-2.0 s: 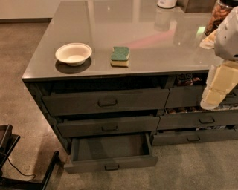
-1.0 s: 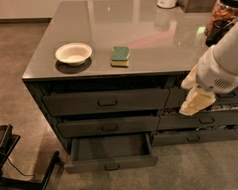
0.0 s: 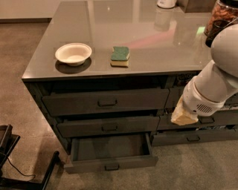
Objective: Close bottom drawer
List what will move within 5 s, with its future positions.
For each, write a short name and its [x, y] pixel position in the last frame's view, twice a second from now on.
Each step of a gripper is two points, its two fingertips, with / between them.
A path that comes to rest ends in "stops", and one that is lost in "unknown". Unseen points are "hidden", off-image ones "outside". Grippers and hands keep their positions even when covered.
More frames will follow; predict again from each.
robot gripper with yellow fingers: [173, 114]/[173, 122] [167, 138]/[167, 144] [162, 150]/[162, 155] [158, 156]/[159, 160] [155, 161]/[155, 165] [150, 164]/[150, 167] [144, 163]/[144, 167] [140, 167]/[139, 171] [139, 169]/[138, 173] [138, 171]/[137, 175] [136, 171]/[135, 175]

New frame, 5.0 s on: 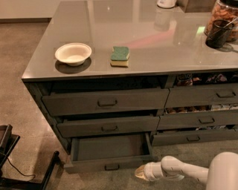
dark gray drawer: [111, 153] [111, 153] [111, 153] [111, 153] [111, 153] [111, 152] [111, 150] [111, 147] [110, 144] [110, 142] [110, 141]
robot gripper with yellow fingers: [136, 171]/[135, 175] [134, 171]/[134, 174] [133, 170]/[133, 174] [132, 169]/[132, 172] [131, 166]/[131, 169] [130, 163]/[129, 166] [128, 158]/[128, 162] [126, 154]/[126, 158] [124, 150]/[123, 153] [123, 146]/[122, 149] [122, 144]/[122, 148]

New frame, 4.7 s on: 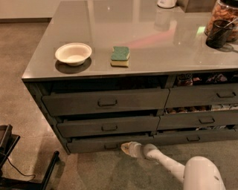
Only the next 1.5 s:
robot gripper with yellow fingers: [122, 145]/[122, 148] [122, 144]/[122, 147] [122, 145]/[121, 149] [130, 145]/[129, 149]

